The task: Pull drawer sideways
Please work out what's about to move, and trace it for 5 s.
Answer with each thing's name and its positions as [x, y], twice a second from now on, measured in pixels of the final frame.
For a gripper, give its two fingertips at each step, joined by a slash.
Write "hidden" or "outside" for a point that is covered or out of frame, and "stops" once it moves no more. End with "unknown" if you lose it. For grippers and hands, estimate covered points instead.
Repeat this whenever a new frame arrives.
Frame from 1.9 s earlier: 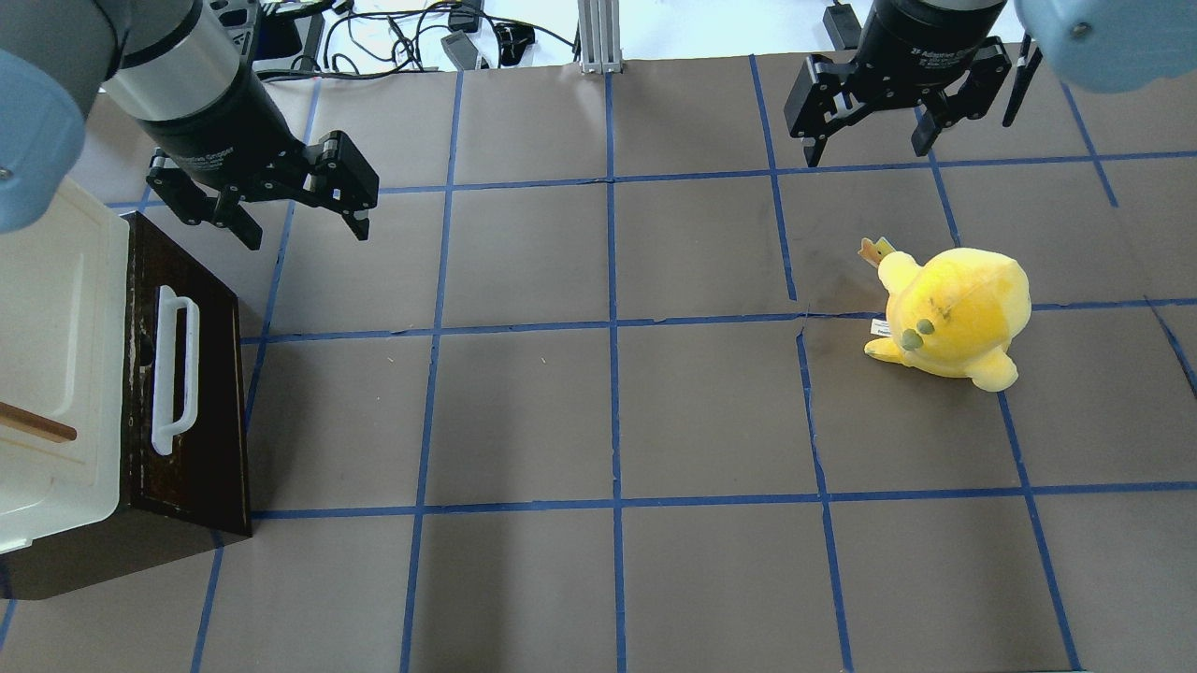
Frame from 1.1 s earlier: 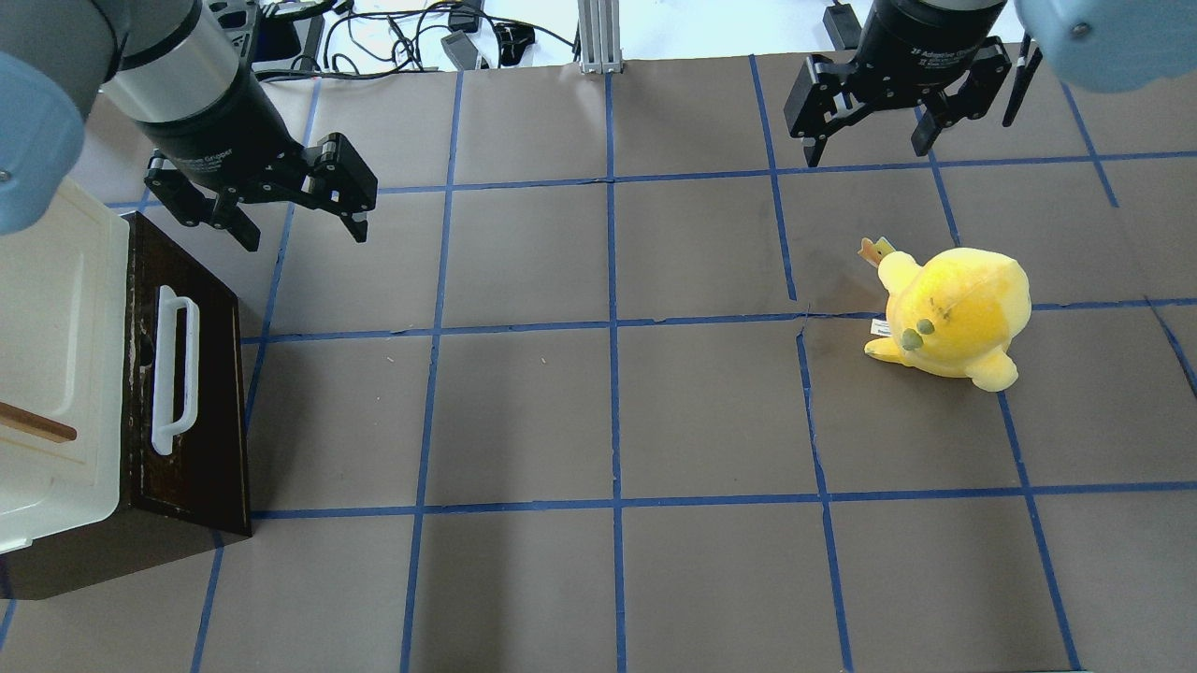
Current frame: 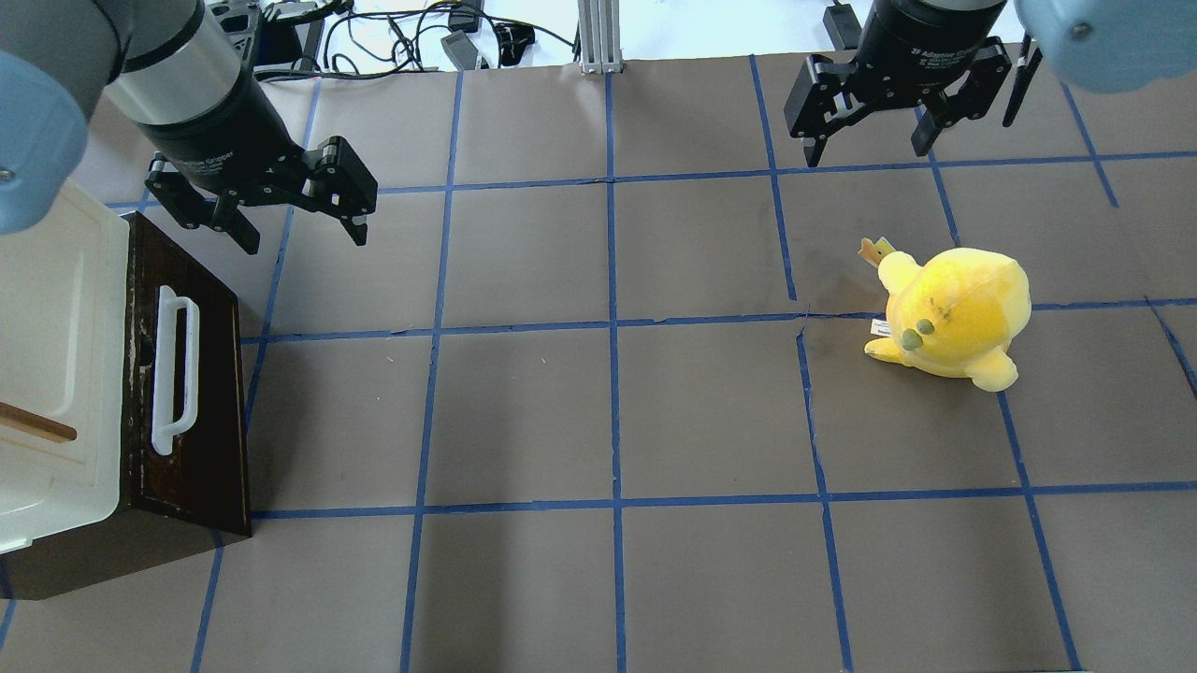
robot's left gripper: [263, 248]/[360, 238] [245, 273]/[342, 272] [204, 329]/[296, 347] [176, 342]/[262, 372] [165, 310]/[237, 356] [165, 305]/[225, 359] [171, 318]/[224, 370] [171, 329]/[220, 376] [167, 335]/[224, 383] [165, 336]/[224, 384] [173, 355]/[199, 376]

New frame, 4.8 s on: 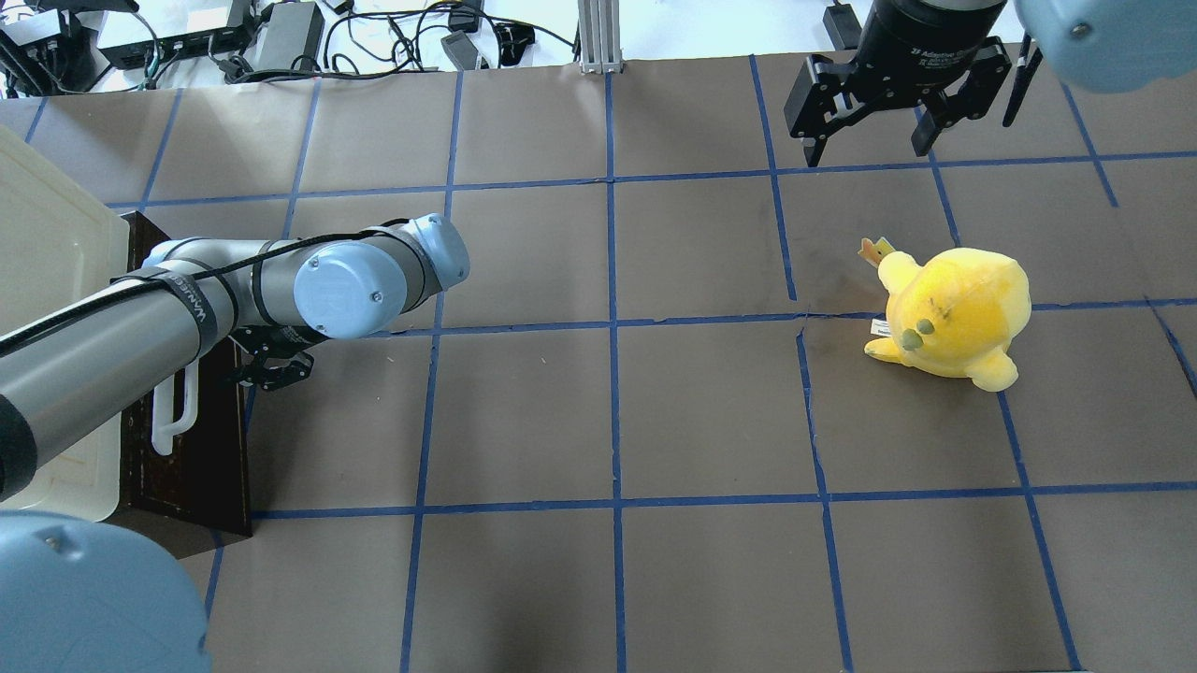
brown drawer with white handle: [161, 370] [160, 368] [159, 366] [163, 366] [167, 366] [173, 366] [176, 366] [179, 366] [181, 366] stops
robot's left gripper: [169, 347]/[209, 380] [177, 360]/[193, 373] [175, 355]/[191, 368] [178, 353]/[195, 367] [186, 352]/[202, 366] [195, 350]/[211, 364] [200, 348]/[216, 363] [203, 348]/[218, 362] [208, 347]/[223, 361] [215, 345]/[230, 360] [226, 339]/[241, 354]

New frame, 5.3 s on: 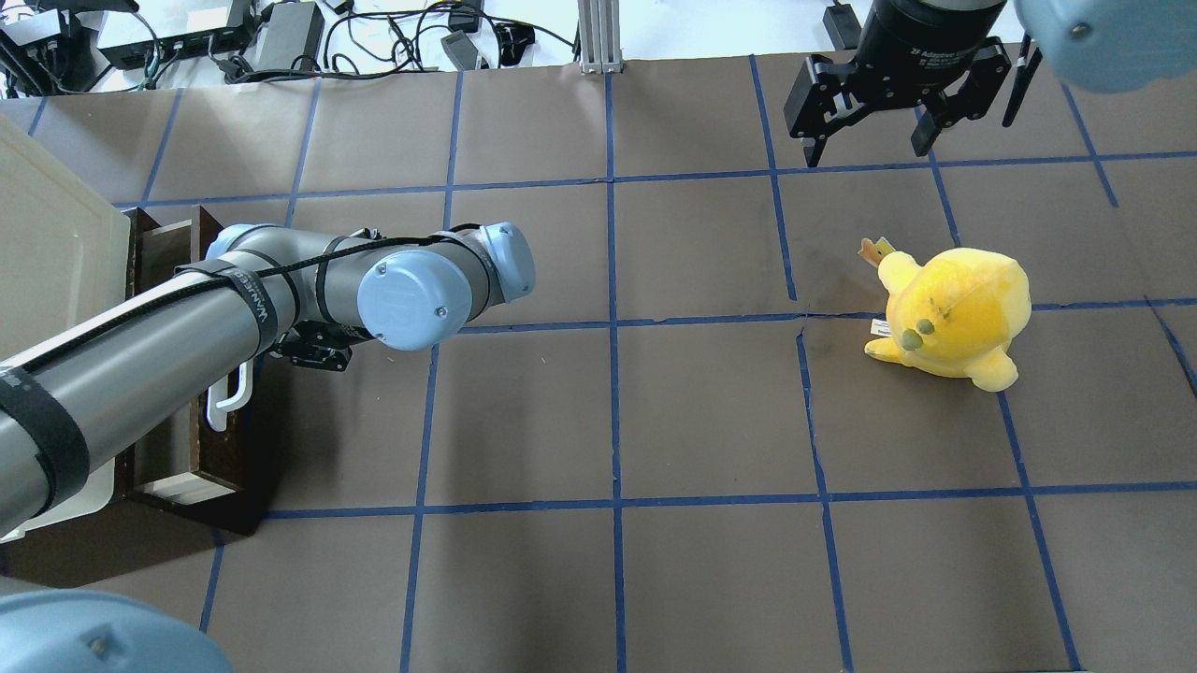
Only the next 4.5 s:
robot's left gripper: [232, 334]/[247, 349] [245, 330]/[259, 345] [256, 331]/[270, 346] [257, 331]/[271, 346] [260, 332]/[274, 347] [256, 325]/[287, 357] [268, 298]/[338, 347] [295, 285]/[387, 320] [284, 286]/[386, 301] [279, 272]/[377, 270]

